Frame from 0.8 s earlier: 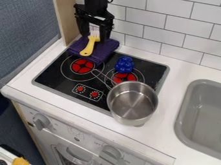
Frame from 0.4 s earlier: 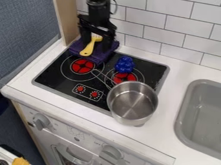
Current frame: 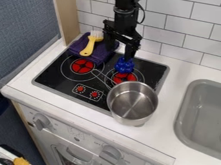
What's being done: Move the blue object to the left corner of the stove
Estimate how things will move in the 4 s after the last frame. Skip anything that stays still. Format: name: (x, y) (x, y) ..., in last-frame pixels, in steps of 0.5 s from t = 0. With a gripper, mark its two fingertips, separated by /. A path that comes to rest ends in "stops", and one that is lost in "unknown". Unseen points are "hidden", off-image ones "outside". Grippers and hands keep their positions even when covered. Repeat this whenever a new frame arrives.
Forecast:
blue toy berry cluster: (124, 65) (125, 65) (126, 66) (105, 50) (64, 62) (47, 72) (51, 75) (55, 76) (58, 77)
black robot gripper: (110, 51)/(127, 61) (113, 60)/(131, 69) (118, 66)/(134, 74) (96, 49)/(114, 57) (55, 62)/(74, 69) (38, 72)/(57, 78) (42, 76)/(61, 81) (45, 72)/(64, 78) (46, 63)/(64, 72)

